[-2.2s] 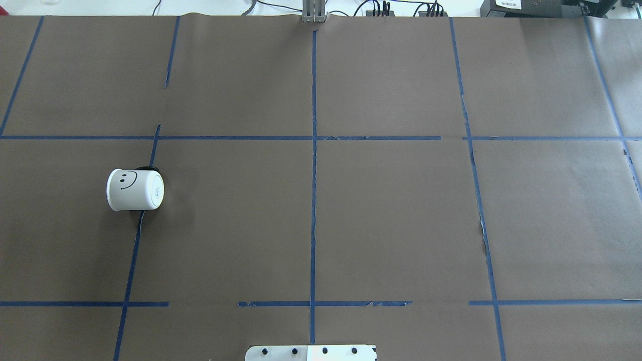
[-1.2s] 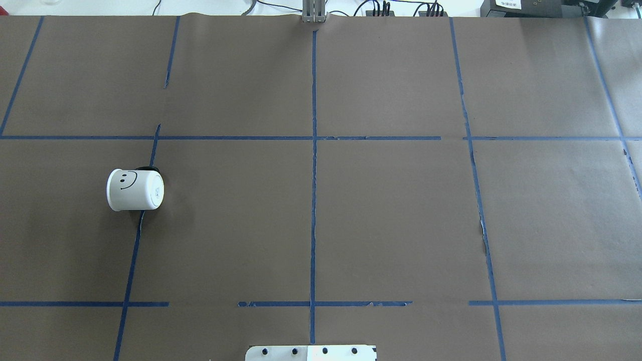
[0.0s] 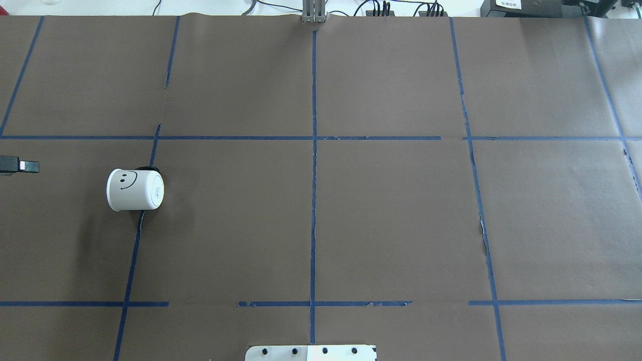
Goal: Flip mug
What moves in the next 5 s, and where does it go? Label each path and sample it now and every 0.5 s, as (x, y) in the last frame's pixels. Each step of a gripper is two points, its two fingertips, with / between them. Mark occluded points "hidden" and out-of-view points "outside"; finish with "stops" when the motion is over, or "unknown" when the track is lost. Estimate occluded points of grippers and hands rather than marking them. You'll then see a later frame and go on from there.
white smiley mug with black handle: (135, 190) (135, 190) (135, 190) (138, 192) (141, 194) (149, 179) (172, 168) (192, 169) (232, 175) (271, 181) (301, 187)
robot's left gripper: (13, 173)/(37, 170) (63, 174)/(75, 168) (105, 177)/(113, 171) (121, 188)/(127, 182) (140, 196)/(141, 194) (149, 173)/(149, 172) (169, 167)/(170, 166) (204, 164)/(205, 162) (252, 151)/(255, 149) (291, 176)/(294, 175) (315, 188)/(318, 187)

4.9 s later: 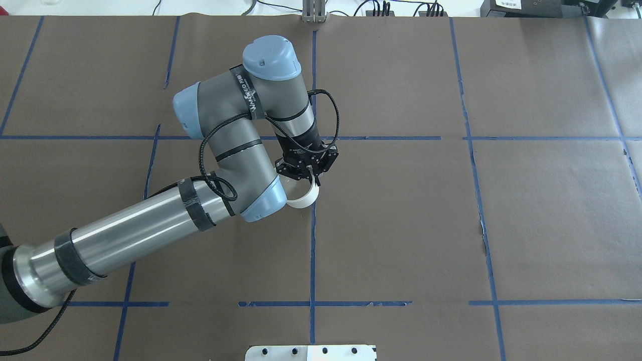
robot's left gripper: (311, 185)/(314, 185) (316, 195)/(329, 192) (288, 159)/(324, 149) (158, 119)/(199, 118) (11, 95)/(49, 108) outside outside outside stops

